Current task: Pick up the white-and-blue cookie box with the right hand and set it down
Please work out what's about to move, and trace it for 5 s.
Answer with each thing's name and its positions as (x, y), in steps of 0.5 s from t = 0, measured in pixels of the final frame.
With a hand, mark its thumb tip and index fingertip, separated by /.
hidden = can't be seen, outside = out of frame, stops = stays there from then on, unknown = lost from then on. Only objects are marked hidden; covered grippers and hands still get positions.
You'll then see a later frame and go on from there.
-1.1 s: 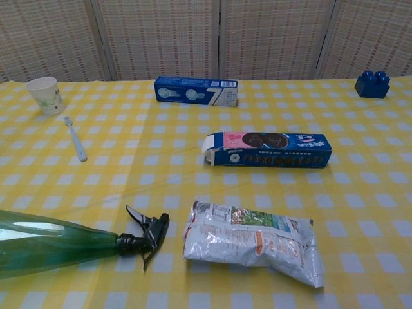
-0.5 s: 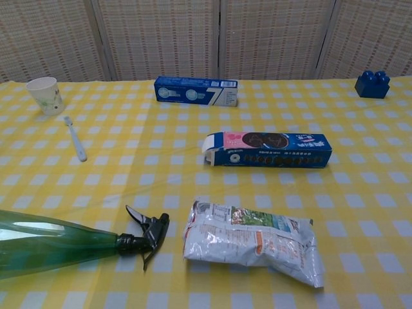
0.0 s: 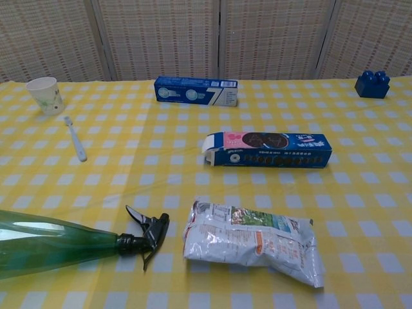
blue, pink and white cookie box: (268, 150) (268, 150) (268, 150) (268, 149) (267, 147) (265, 94) (293, 92) (312, 85) (317, 86) (326, 92) (308, 35)
five-fingered robot hand: outside (375, 131)/(343, 82) (334, 147)/(302, 108) (321, 154)/(298, 125) (315, 154)/(301, 131) (320, 92)/(301, 62) (343, 78)/(314, 54) (360, 64)/(326, 45) (364, 66)/(329, 47) (365, 62)/(332, 46) outside

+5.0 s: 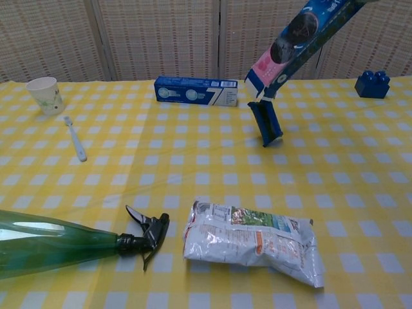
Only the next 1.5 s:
blue, pink and white cookie box: (308, 35) (265, 57) (257, 127) (265, 160)
small blue cookie packet: (266, 122) (254, 120) stops
five-fingered robot hand: outside (321, 32)/(295, 5) (312, 113)/(284, 82) (343, 111)/(312, 61)

